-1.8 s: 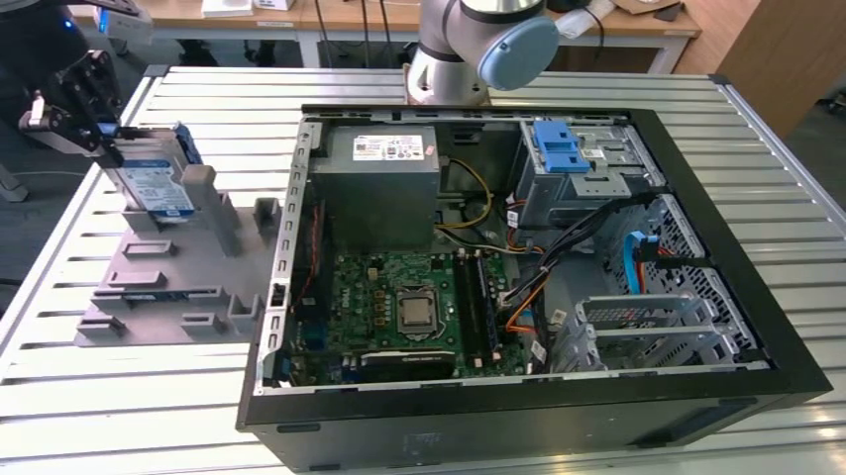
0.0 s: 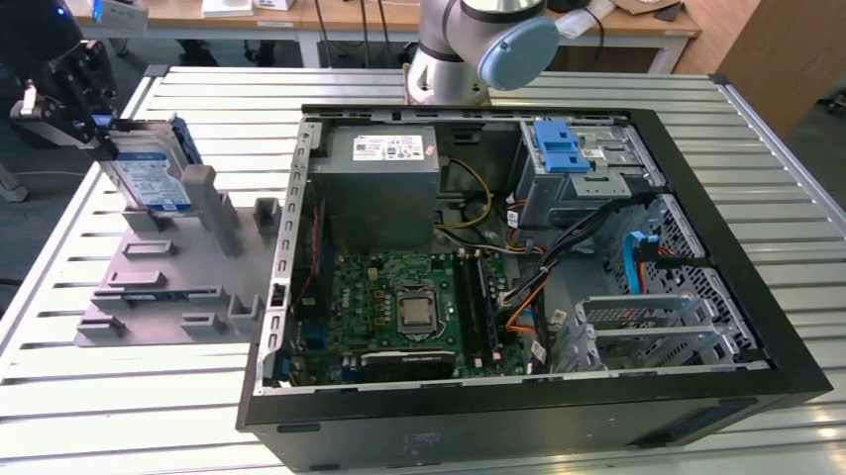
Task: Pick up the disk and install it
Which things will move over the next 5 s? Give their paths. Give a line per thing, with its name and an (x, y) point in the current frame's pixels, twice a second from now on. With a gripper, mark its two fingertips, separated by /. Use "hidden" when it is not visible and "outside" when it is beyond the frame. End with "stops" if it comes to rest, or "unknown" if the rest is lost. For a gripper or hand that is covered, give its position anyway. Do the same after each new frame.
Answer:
hard disk in blue caddy: (156, 173) (154, 168) (152, 164) (149, 160) (148, 157) (147, 155) (146, 153) (145, 151) (144, 149) stops
gripper: (119, 147)/(110, 163) (116, 143)/(107, 159) (114, 139)/(105, 155) (111, 135)/(102, 151) (109, 132)/(99, 148) (108, 131)/(99, 147) (108, 130)/(98, 146) (106, 128)/(97, 144) (104, 125)/(95, 141) stops

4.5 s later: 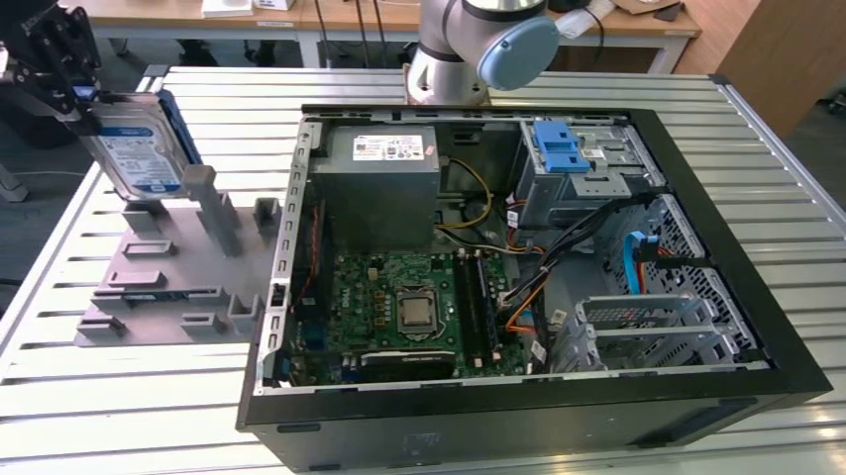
hard disk in blue caddy: (143, 146) (141, 144) (139, 141) (137, 139) (136, 136) (135, 133) (133, 130) (132, 127) (130, 123) (127, 120) (125, 116)
gripper: (103, 123)/(93, 139) (101, 120)/(91, 136) (99, 117)/(89, 133) (97, 113)/(86, 129) (95, 110)/(85, 126) (93, 107)/(82, 123) (91, 104)/(80, 120) (89, 101)/(78, 117) (86, 97)/(75, 113) (84, 93)/(73, 109) (81, 89)/(70, 105)

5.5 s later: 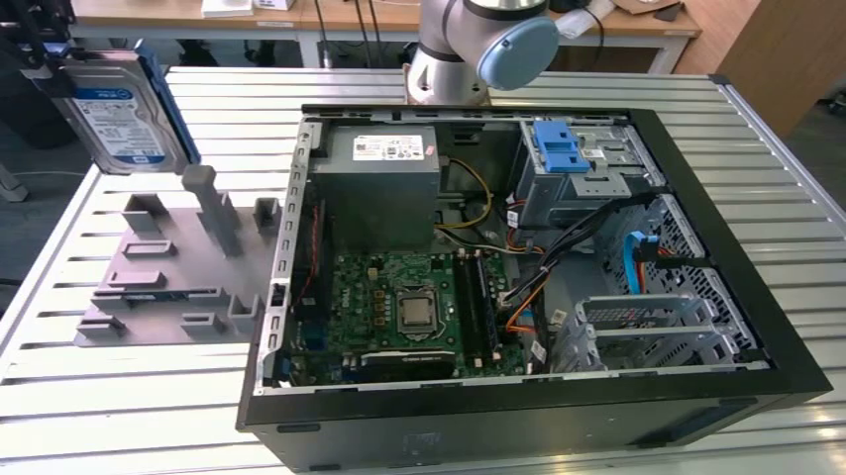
hard disk in blue caddy: (123, 112) (121, 108) (118, 104) (116, 100) (114, 96) (111, 91) (109, 86) (106, 81) (103, 75) (99, 69) (97, 64)
gripper: (78, 85)/(67, 101) (76, 81)/(64, 97) (73, 77)/(61, 92) (70, 72)/(58, 88) (67, 67)/(54, 83) (63, 62)/(51, 77) (60, 56)/(47, 72) (56, 50)/(43, 66) (52, 44)/(38, 60) (48, 38)/(34, 54) (44, 33)/(30, 48)

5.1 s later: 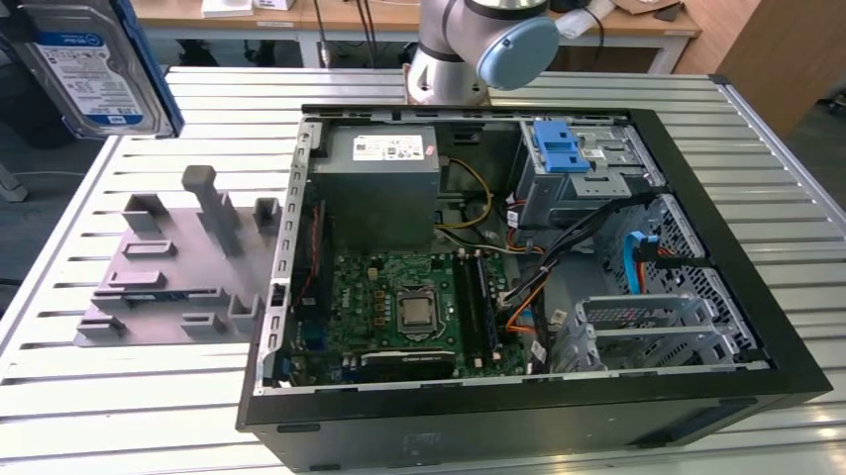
hard disk in blue caddy: (97, 63) (93, 58) (89, 52) (86, 46) (82, 40) (79, 33) (75, 26) stops
gripper: (44, 31)/(29, 47) (40, 25)/(25, 41) (35, 18)/(20, 34) (31, 11)/(15, 26) (26, 3)/(10, 18) outside/(4, 10) outside outside stops

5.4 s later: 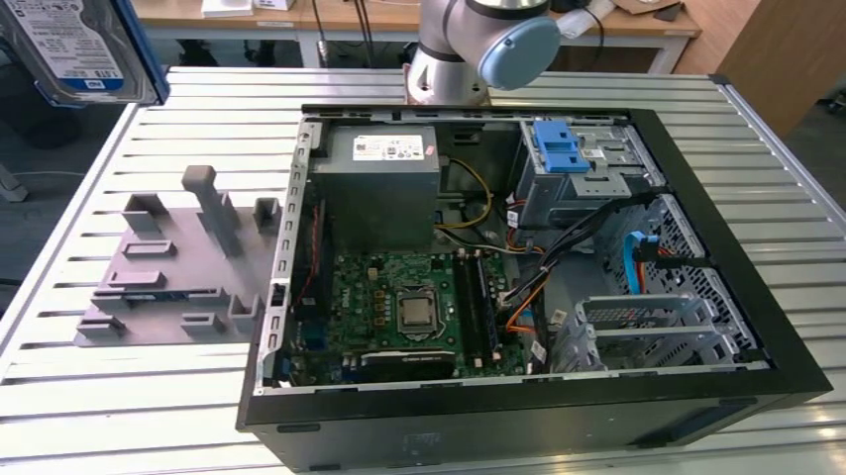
hard disk in blue caddy: (74, 24) (77, 26) (81, 27) (84, 29) (87, 31) (91, 33) (94, 34) (99, 36) (103, 37) (107, 38) (111, 40)
gripper: outside outside outside/(2, 2) outside/(6, 4) outside/(9, 6) outside/(13, 8) outside/(17, 9) outside/(21, 10) outside/(26, 11) outside/(31, 12) outside/(36, 14)

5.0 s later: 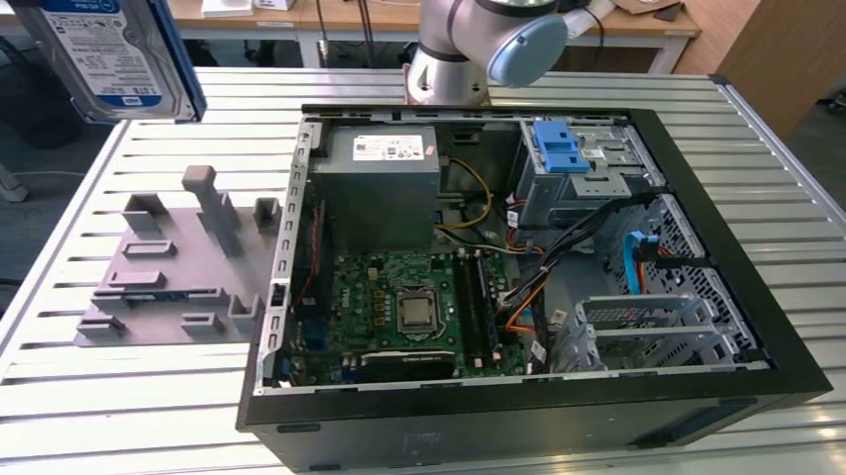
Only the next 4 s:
hard disk in blue caddy: (111, 40) (117, 41) (122, 44) (124, 44) (125, 44) (126, 44) (130, 46) (135, 47) (140, 49)
gripper: outside/(36, 14) outside/(43, 16) (65, 1)/(49, 17) (65, 1)/(50, 17) (66, 1)/(50, 17) (69, 1)/(53, 18) (74, 3)/(59, 20) (81, 5)/(65, 21) (87, 6)/(72, 23)

